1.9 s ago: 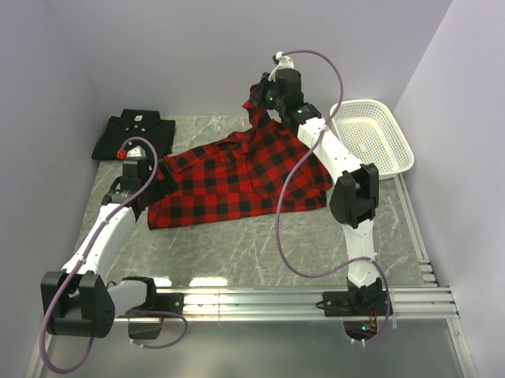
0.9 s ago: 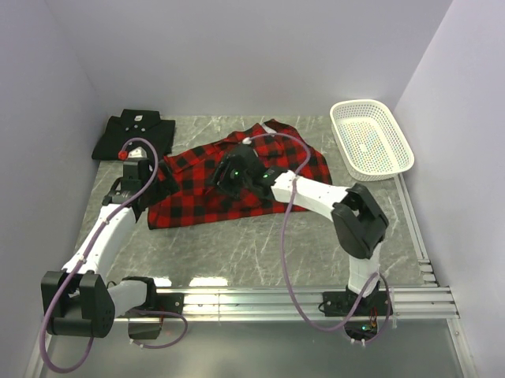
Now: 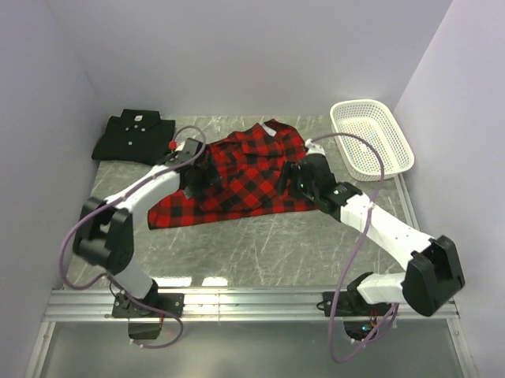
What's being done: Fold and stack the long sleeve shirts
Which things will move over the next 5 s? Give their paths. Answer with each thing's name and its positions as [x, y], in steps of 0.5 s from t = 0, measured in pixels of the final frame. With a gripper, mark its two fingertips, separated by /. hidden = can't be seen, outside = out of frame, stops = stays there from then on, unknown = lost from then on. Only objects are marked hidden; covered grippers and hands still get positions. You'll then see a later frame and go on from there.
robot's left gripper: [199, 194]/[218, 182] [209, 188]/[224, 182] [209, 190]/[221, 186] [213, 187]/[213, 187] [219, 153]/[219, 153] [229, 101]/[229, 101] [222, 130]/[222, 130] [204, 167]/[204, 167] [187, 166]/[187, 166] [172, 179]/[180, 175] [155, 211]/[172, 195]
robot's right gripper: [276, 186]/[295, 188] [288, 199]/[307, 200] [288, 198]/[306, 199] [288, 198]/[306, 199] [288, 198]/[307, 199] [288, 199]/[307, 200] [288, 200]/[306, 201] [286, 200]/[304, 201] [285, 202]/[302, 204] stops

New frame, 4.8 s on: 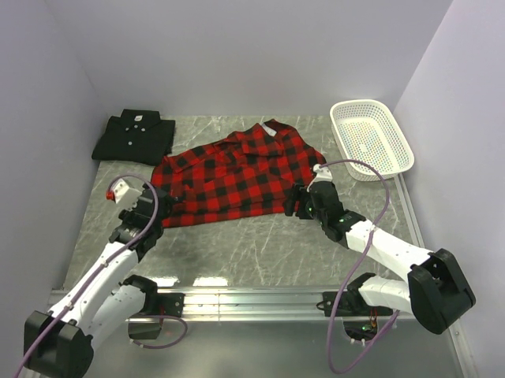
red and black plaid shirt: [241, 179] [241, 179] [241, 179] [240, 180] [238, 182] [237, 183] [237, 183] [237, 183] [235, 184] [235, 187] [239, 192]
robot's left gripper: [150, 213]/[166, 195] [181, 189]/[194, 180] [176, 205]/[185, 196] [174, 206]/[182, 196] [168, 213]/[180, 196] [161, 221]/[169, 211] [155, 227]/[158, 221] [154, 227]/[156, 219] [140, 219]/[152, 196] [167, 207]/[187, 194] [172, 220]/[192, 209]
robot's right gripper: [284, 203]/[301, 205] [282, 193]/[296, 196] [245, 184]/[253, 190] [285, 186]/[292, 195] [314, 183]/[321, 192] [264, 201]/[268, 204] [266, 211]/[268, 212] [308, 206]/[309, 207] [284, 183]/[298, 185] [257, 192]/[270, 190] [268, 208]/[281, 206]

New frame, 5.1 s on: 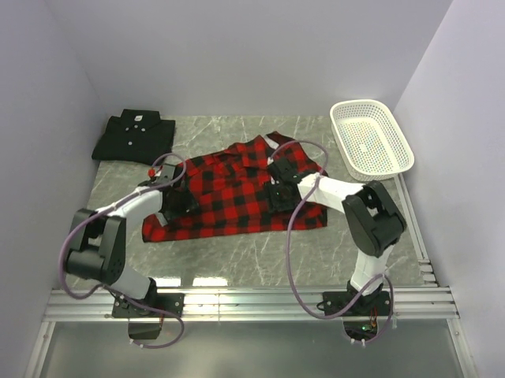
red and black plaid shirt: [240, 193] [244, 200] [248, 208] [252, 214] [252, 214] [252, 214] [252, 214] [252, 212] [252, 209] stops
robot's left gripper: [173, 223]/[194, 212] [175, 234]/[197, 219] [174, 208]/[190, 194] [177, 203]/[191, 190] [184, 202]/[192, 194] [186, 196]/[188, 194] [184, 193]/[185, 192] [183, 193]/[184, 192] [181, 193]/[182, 192] [174, 185]/[175, 185] [169, 187]/[169, 186]
robot's right gripper: [271, 213]/[284, 210] [285, 235]/[298, 232] [285, 185]/[298, 184] [284, 183]/[297, 184] [279, 183]/[292, 183] [261, 180]/[274, 176] [257, 181]/[264, 179] [243, 138]/[243, 138] [242, 130]/[256, 129] [309, 135]/[321, 137] [305, 162]/[317, 163]

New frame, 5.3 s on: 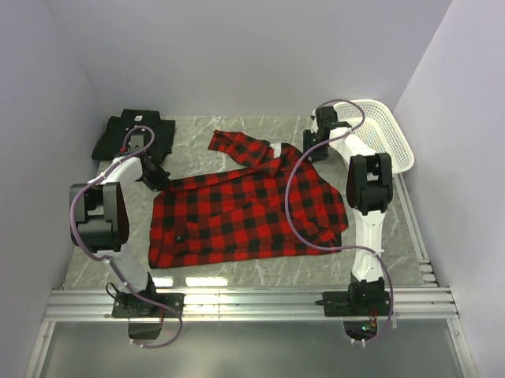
red and black plaid shirt: [249, 208] [250, 205] [250, 203] [250, 202] [249, 207] [249, 212] [249, 212] [249, 212] [246, 213] [245, 215] [244, 217]
robot's left gripper: [168, 187]/[168, 187] [166, 187]/[167, 187] [161, 175]/[161, 175] [161, 176]/[161, 176] [158, 182]/[158, 182] [159, 210]/[160, 208] [151, 211]/[163, 194] [171, 192]/[180, 181] [168, 207]/[173, 198] [155, 220]/[166, 203] [147, 196]/[166, 179]
robot's right gripper: [303, 161]/[311, 161] [304, 163]/[304, 163] [308, 152]/[308, 152] [313, 157]/[313, 157] [317, 164]/[317, 164] [314, 187]/[316, 188] [313, 175]/[325, 180] [308, 168]/[316, 173] [310, 175]/[318, 180] [311, 177]/[320, 182] [263, 155]/[278, 156]

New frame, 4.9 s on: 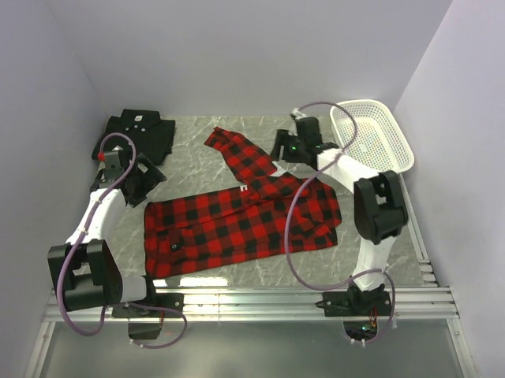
red and black plaid shirt: [244, 217] [244, 217] [244, 217] [243, 217] [243, 217] [239, 225] stops
robot's left gripper: [146, 196]/[165, 178] [148, 196]/[167, 180] [149, 196]/[168, 180] [148, 195]/[167, 179] [149, 195]/[168, 179] [150, 194]/[169, 179] [186, 183]/[207, 174] [236, 164]/[248, 161] [242, 173]/[250, 170] [247, 168]/[251, 167] [251, 161]/[251, 161]
robot's right gripper: [270, 157]/[285, 158] [251, 164]/[266, 162] [242, 174]/[256, 172] [247, 177]/[247, 177] [243, 166]/[243, 166] [264, 196]/[264, 195] [277, 214]/[295, 208] [284, 208]/[309, 208] [284, 211]/[308, 211] [285, 211]/[308, 212] [286, 213]/[308, 216]

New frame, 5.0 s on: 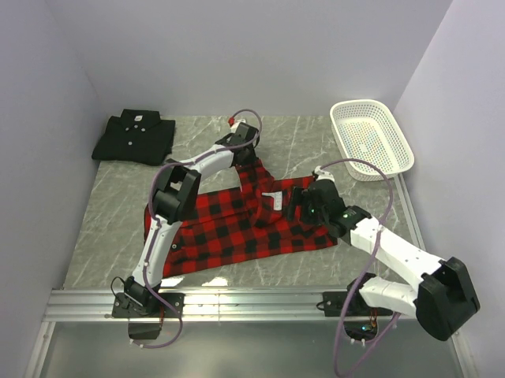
red and black plaid shirt: [238, 224] [238, 223] [226, 214] stops
robot's left gripper: [252, 161]/[252, 161] [241, 154]/[241, 154] [215, 149]/[215, 149] [193, 158]/[207, 150] [192, 167]/[203, 159] [196, 163]/[196, 163] [190, 172]/[202, 163] [201, 172]/[212, 163] [206, 169]/[207, 168] [205, 166]/[205, 166] [228, 119]/[228, 119]
robot's right gripper: [286, 213]/[308, 216] [278, 219]/[296, 226] [266, 201]/[283, 209] [277, 191]/[297, 196] [281, 199]/[301, 203] [281, 198]/[301, 202] [282, 199]/[302, 202] [287, 203]/[307, 207] [287, 200]/[307, 203] [287, 202]/[306, 205] [292, 199]/[312, 203]

